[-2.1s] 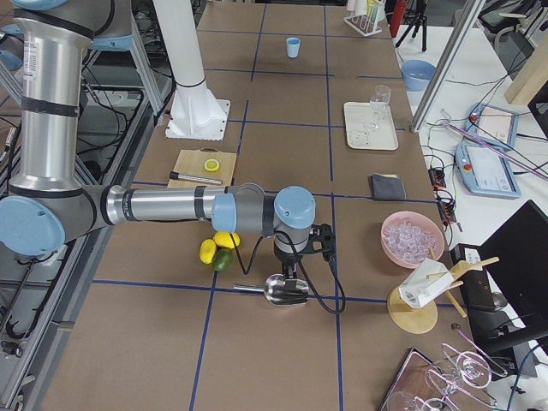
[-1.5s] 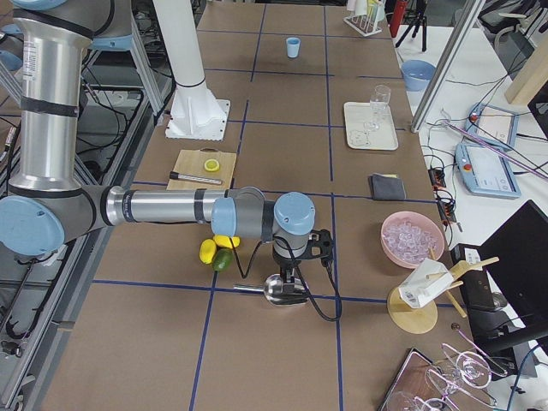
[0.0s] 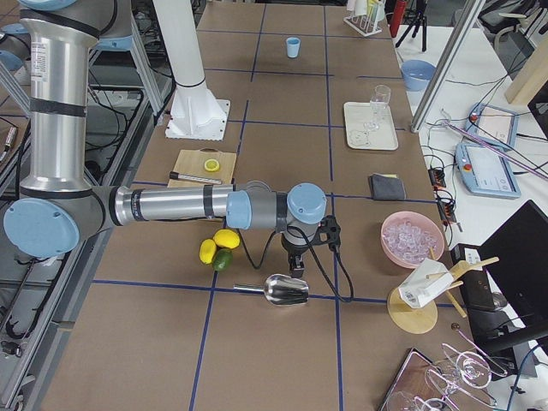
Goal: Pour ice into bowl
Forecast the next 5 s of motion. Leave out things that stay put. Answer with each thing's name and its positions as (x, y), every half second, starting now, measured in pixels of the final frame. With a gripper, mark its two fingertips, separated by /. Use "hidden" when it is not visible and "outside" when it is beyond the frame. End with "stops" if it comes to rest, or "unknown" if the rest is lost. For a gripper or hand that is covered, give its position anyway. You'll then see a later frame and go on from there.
pale green bowl: hidden (295, 218) (295, 218) (295, 218) (295, 218) (296, 218) (296, 218) (296, 207) (297, 175) (297, 142) (294, 113)
robot's right gripper: (289, 241)/(294, 269) (295, 234)/(300, 261) (294, 218)/(299, 243) (293, 208)/(295, 230) (294, 211)/(295, 233) (292, 220)/(292, 240) (292, 224)/(290, 237) (293, 223)/(293, 225) (295, 187)/(295, 188) (292, 144)/(291, 145) (287, 114)/(287, 114)

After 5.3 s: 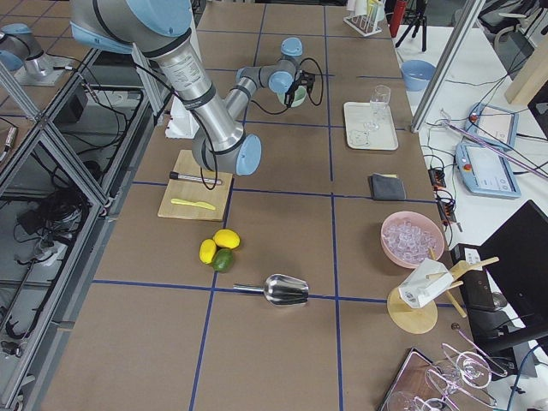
robot's left gripper: outside outside outside outside outside outside/(308, 2) (309, 3)/(305, 10) (293, 8)/(290, 12) (291, 20)/(289, 25) (289, 23)/(289, 30) (287, 27)/(286, 35)
robot's right gripper: (288, 106)/(288, 106) (288, 108)/(288, 109) (290, 110)/(290, 111) (291, 110)/(291, 111) (293, 103)/(291, 113) (304, 95)/(300, 111) (306, 105)/(300, 123) (302, 110)/(296, 129) stops

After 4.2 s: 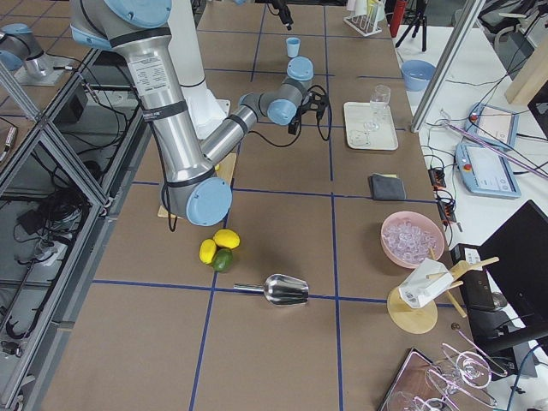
robot's left gripper: (291, 22)/(289, 28) (288, 24)/(288, 31) (286, 28)/(286, 35) (285, 30)/(284, 39) (284, 38)/(284, 47) (286, 39)/(286, 47) (287, 40)/(287, 49) (287, 43)/(287, 52) (289, 41)/(290, 50) (292, 41)/(293, 50) (294, 40)/(296, 50)

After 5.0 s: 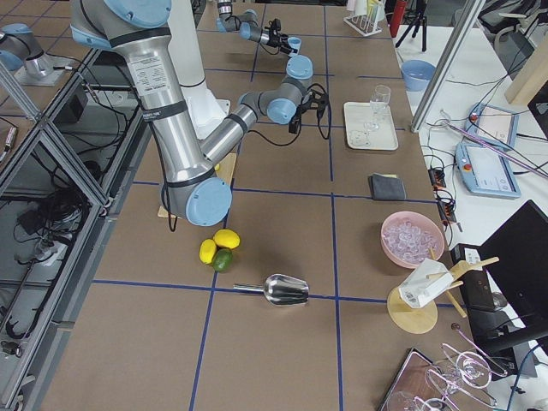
light blue cup: (294, 47) (295, 45) (296, 44) (298, 43) (299, 44) (300, 55) (300, 63) hidden hidden hidden hidden
robot's left gripper: (295, 41)/(296, 50) (296, 45)/(298, 54) (300, 43)/(301, 50) (302, 38)/(302, 44) (306, 44)/(304, 51) (308, 53)/(305, 64) (305, 64)/(301, 77) (304, 66)/(299, 80) (305, 67)/(300, 79) stops
robot's right gripper: (300, 113)/(294, 132) (300, 113)/(294, 131) (300, 112)/(294, 130) (301, 111)/(295, 129) (309, 116)/(302, 135) (310, 126)/(303, 145) stops

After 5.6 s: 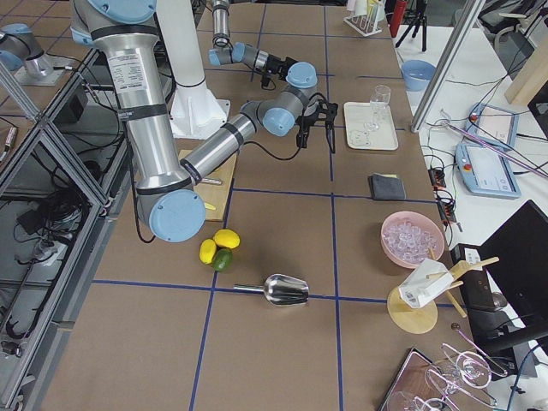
robot's left gripper: (305, 70)/(301, 78) (306, 65)/(301, 78) (304, 58)/(300, 70) (303, 50)/(301, 58) (300, 41)/(298, 49) (298, 39)/(297, 46) (297, 39)/(296, 44) (296, 41)/(295, 46) stops

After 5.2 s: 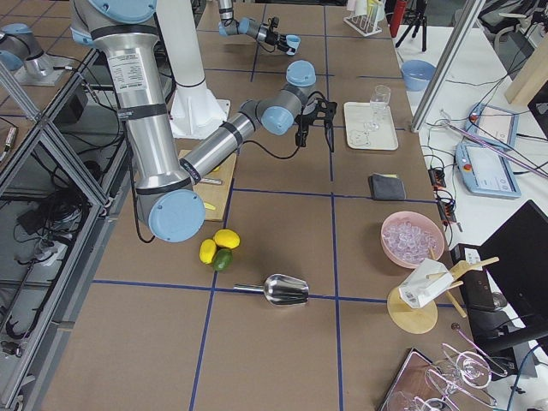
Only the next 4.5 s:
robot's left gripper: (295, 44)/(294, 49) (294, 43)/(292, 50) (291, 41)/(289, 49) (286, 42)/(282, 49) (279, 37)/(273, 45) (280, 25)/(274, 33) (287, 21)/(281, 29) (305, 14)/(299, 22) (321, 1)/(316, 8) outside
robot's right gripper: (309, 125)/(303, 145) (309, 125)/(303, 145) (309, 124)/(303, 144) (309, 125)/(303, 145) (309, 124)/(303, 144) (309, 124)/(302, 144) (302, 119)/(296, 139) (293, 106)/(286, 124) (287, 102)/(281, 119) (290, 101)/(285, 116)

